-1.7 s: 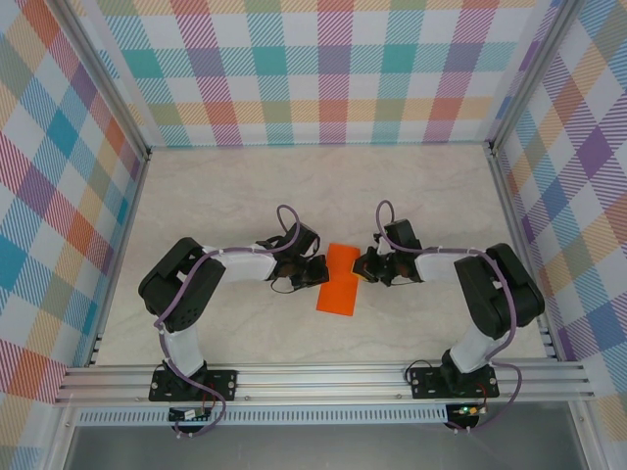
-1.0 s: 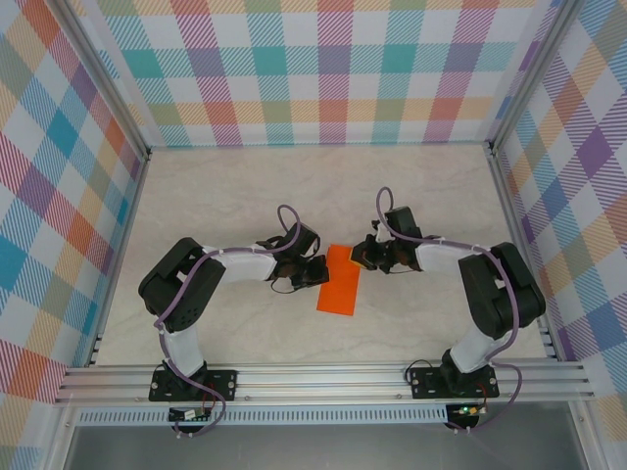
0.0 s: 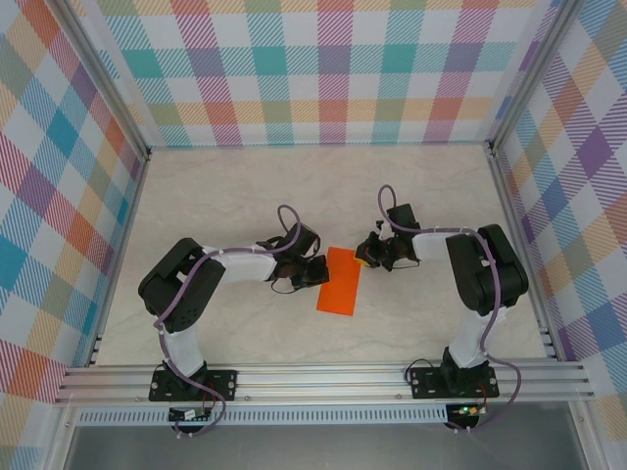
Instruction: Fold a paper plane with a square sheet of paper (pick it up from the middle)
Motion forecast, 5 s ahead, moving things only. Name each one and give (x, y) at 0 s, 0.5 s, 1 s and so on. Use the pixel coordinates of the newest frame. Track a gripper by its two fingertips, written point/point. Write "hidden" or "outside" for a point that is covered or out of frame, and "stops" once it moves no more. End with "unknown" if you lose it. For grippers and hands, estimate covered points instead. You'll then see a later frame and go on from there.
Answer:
robot's right gripper: (354, 258)/(354, 258) (354, 251)/(354, 251) (355, 254)/(355, 254) (356, 253)/(356, 253) (355, 246)/(355, 246) (356, 252)/(356, 252) (355, 253)/(355, 253) (349, 277)/(349, 277) (344, 270)/(344, 270) (346, 287)/(346, 287) (347, 290)/(347, 290)

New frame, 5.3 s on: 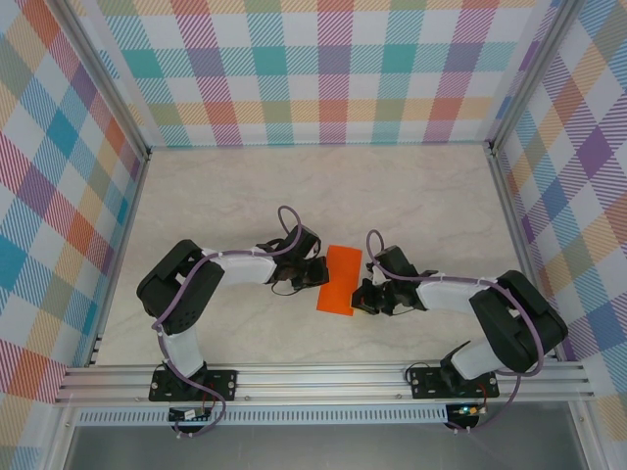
robot's left gripper: (325, 281)/(325, 281) (325, 281)/(325, 281) (325, 281)/(325, 281) (323, 281)/(323, 281) (312, 278)/(320, 276) (311, 279)/(321, 274) (319, 278)/(325, 275) (323, 274)/(326, 272) stops
robot's right gripper: (351, 306)/(351, 306) (347, 306)/(348, 306) (350, 309)/(351, 309) (357, 313)/(358, 313) (355, 285)/(363, 288) (347, 284)/(356, 287) (345, 280)/(356, 284) (340, 297)/(354, 298) (320, 314)/(340, 304) (315, 313)/(332, 302) (322, 309)/(333, 302)

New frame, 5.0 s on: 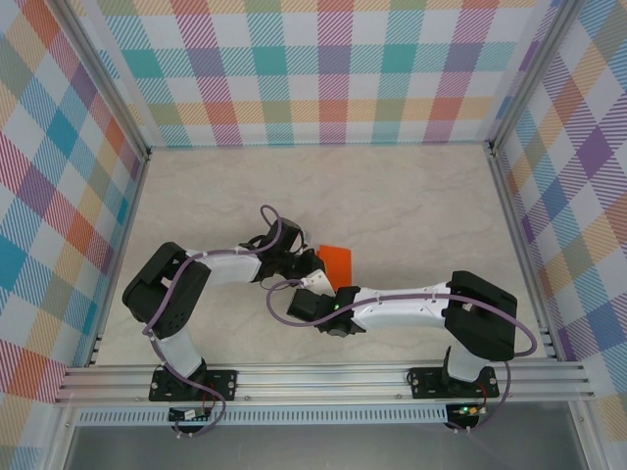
robot's left gripper: (324, 274)/(325, 273) (322, 275)/(324, 274) (305, 271)/(315, 266) (295, 279)/(306, 275) (300, 284)/(311, 280) (303, 284)/(313, 280) (304, 287)/(313, 283) (310, 286)/(319, 283) (317, 287)/(324, 285) stops
robot's right gripper: (322, 309)/(333, 302) (327, 306)/(330, 304) (332, 305)/(333, 305) (335, 300)/(337, 299) (339, 300)/(341, 300) (340, 296)/(342, 295) (340, 293)/(342, 293) (341, 291)/(344, 290) stops

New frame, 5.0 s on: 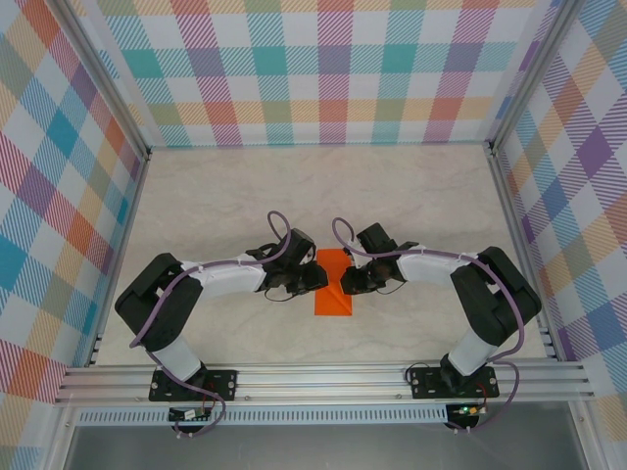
robot's left gripper: (320, 286)/(326, 284) (322, 285)/(327, 284) (323, 286)/(328, 285) (326, 281)/(330, 280) (329, 280)/(332, 279) (329, 282)/(333, 281) (329, 274)/(334, 272) (335, 284)/(339, 282) (336, 284)/(340, 282) (332, 289)/(335, 287) (332, 289)/(336, 287)

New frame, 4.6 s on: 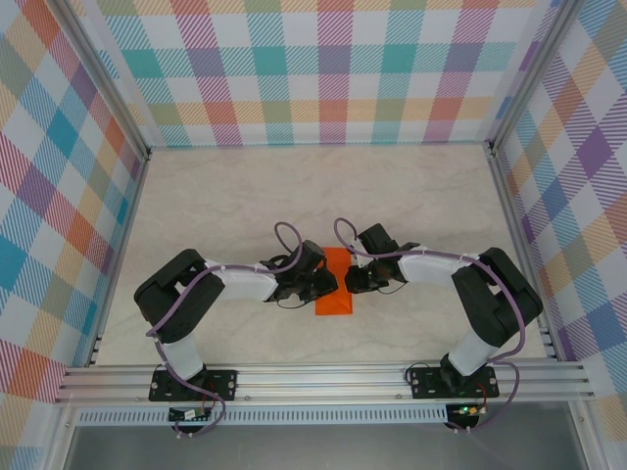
robot's right gripper: (348, 286)/(351, 286) (348, 281)/(356, 280) (338, 301)/(340, 302) (341, 306)/(343, 307) (343, 307)/(347, 308) (343, 311)/(347, 311) (348, 310)/(352, 311) (347, 305)/(351, 307) (343, 303)/(346, 304) stops

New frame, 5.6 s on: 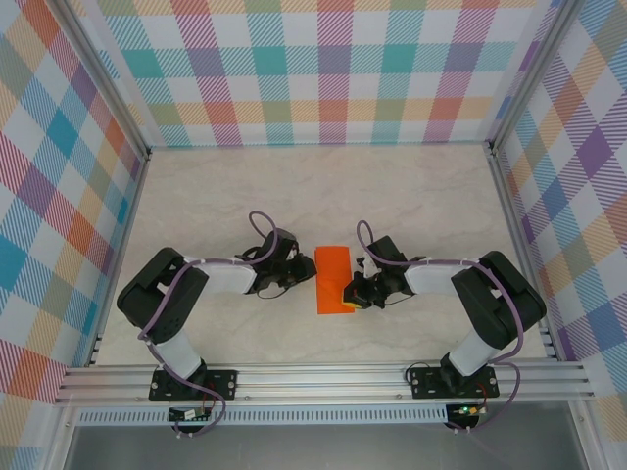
robot's left gripper: (310, 273)/(314, 270) (324, 278)/(329, 277) stops
robot's right gripper: (343, 303)/(343, 303) (343, 302)/(343, 303) (339, 301)/(341, 302) (333, 296)/(335, 297) (339, 302)/(341, 303) (346, 310)/(350, 312) (352, 299)/(362, 304) (347, 293)/(356, 297) (344, 292)/(351, 295) (344, 288)/(353, 292) (346, 284)/(354, 288)

